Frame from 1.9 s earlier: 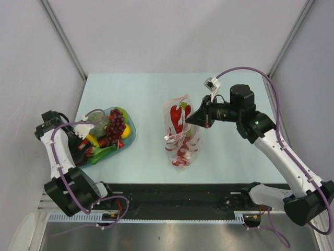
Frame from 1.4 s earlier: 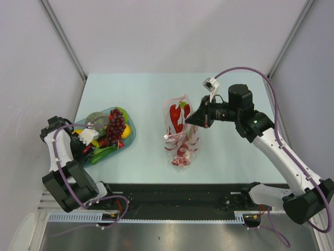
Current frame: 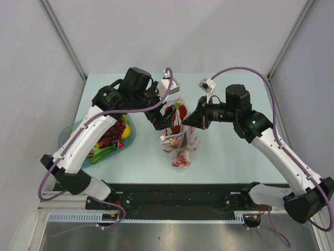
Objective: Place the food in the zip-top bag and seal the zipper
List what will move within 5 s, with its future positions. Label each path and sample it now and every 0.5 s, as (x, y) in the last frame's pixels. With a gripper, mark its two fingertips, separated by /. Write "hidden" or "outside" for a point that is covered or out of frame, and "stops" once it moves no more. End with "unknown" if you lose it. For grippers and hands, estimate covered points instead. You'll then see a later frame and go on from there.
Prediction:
clear zip-top bag: (180, 132) (180, 133) (179, 133) (179, 133) (179, 133) (179, 133) (179, 133) (180, 134) (179, 136) (178, 140) (176, 149)
dark red round fruit: (177, 141) (178, 144) (179, 147) (179, 147) (179, 147) (179, 147) (179, 148) (180, 149) (180, 152) (180, 156) (179, 163)
dark green long pepper: (102, 150) (102, 150) (102, 150) (102, 150) (100, 150) (107, 123) (134, 100) (162, 115) hidden hidden hidden
red toy lobster: (178, 129) (178, 129) (177, 130) (177, 130) (177, 130) (177, 130) (178, 130) (178, 131) (177, 132) (176, 136) (173, 145)
pale green celery stalk: (183, 126) (183, 126) (183, 127) (183, 127) (183, 127) (183, 127) (183, 127) (183, 128) (182, 130) (179, 134) (172, 142)
robot's left gripper: (162, 108)/(172, 124) (88, 114)/(106, 121) (74, 142)/(89, 149) (97, 148)/(104, 158) (99, 152)/(101, 155) (85, 126)/(89, 131) (131, 88)/(132, 96) (156, 108)/(152, 113) (177, 108)/(165, 121) (162, 125)/(153, 137) (169, 150)/(167, 151)
robot's right gripper: (182, 122)/(182, 122) (183, 124)/(183, 124) (184, 125)/(184, 125) (183, 124)/(183, 124) (183, 124)/(183, 124) (183, 124)/(183, 124) (184, 126)/(184, 126) (184, 128)/(184, 128) (184, 129)/(184, 129) (184, 130)/(184, 130) (177, 137)/(177, 137)

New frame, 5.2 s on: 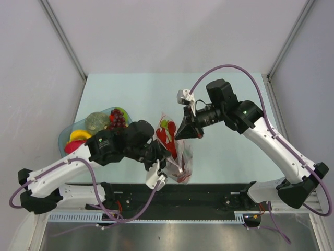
clear zip-top bag: (175, 150) (173, 156) (173, 152) (172, 153) (173, 155) (173, 157) (172, 157) (173, 157) (178, 156) (181, 136) (184, 113)
dark red round fruit: (177, 165) (187, 161) (187, 153) (185, 156) (186, 158) (187, 160) (186, 160) (186, 159) (191, 159) (194, 138) (197, 115)
dark green long pepper: hidden hidden (175, 149) (174, 151) (175, 152) (176, 153) (177, 154) (177, 153) (180, 151) (183, 132) (186, 110)
red toy lobster: (171, 146) (171, 162) (173, 159) (172, 161) (172, 161) (171, 160) (169, 159) (170, 159) (173, 158) (176, 138) (179, 116)
pale green celery stalk: (171, 143) (165, 170) (166, 167) (166, 168) (167, 169) (168, 170) (168, 170) (168, 169) (171, 168) (174, 148) (177, 126)
robot's left gripper: (171, 155)/(171, 155) (184, 148)/(184, 148) (181, 139)/(181, 139) (179, 143)/(179, 143) (179, 144)/(179, 145) (180, 124)/(182, 140) (192, 138)/(191, 144) (184, 140)/(184, 140) (163, 135)/(163, 135) (143, 132)/(143, 132) (148, 112)/(148, 112)
robot's right gripper: (175, 137)/(175, 137) (191, 122)/(196, 105) (204, 145)/(207, 130) (189, 144)/(190, 135) (188, 139)/(188, 139) (190, 141)/(190, 141) (189, 142)/(189, 142) (191, 142)/(191, 142) (194, 140)/(194, 140) (203, 132)/(203, 132) (207, 109)/(207, 109)

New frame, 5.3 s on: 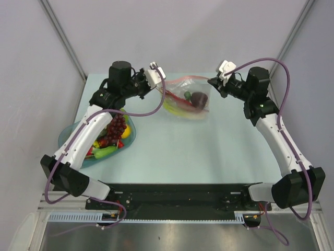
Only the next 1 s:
clear zip-top bag: (186, 97) (185, 120) (184, 134)
dark red round fruit: (199, 100) (198, 122) (198, 132)
dark green long pepper: (188, 96) (186, 114) (186, 127)
red toy lobster: (181, 101) (181, 118) (179, 131)
pale green celery stalk: (180, 111) (178, 121) (174, 135)
robot's left gripper: (155, 83)/(155, 83) (161, 143)/(161, 143) (159, 135)/(163, 153)
robot's right gripper: (208, 80)/(208, 80) (201, 142)/(201, 142) (205, 150)/(208, 132)

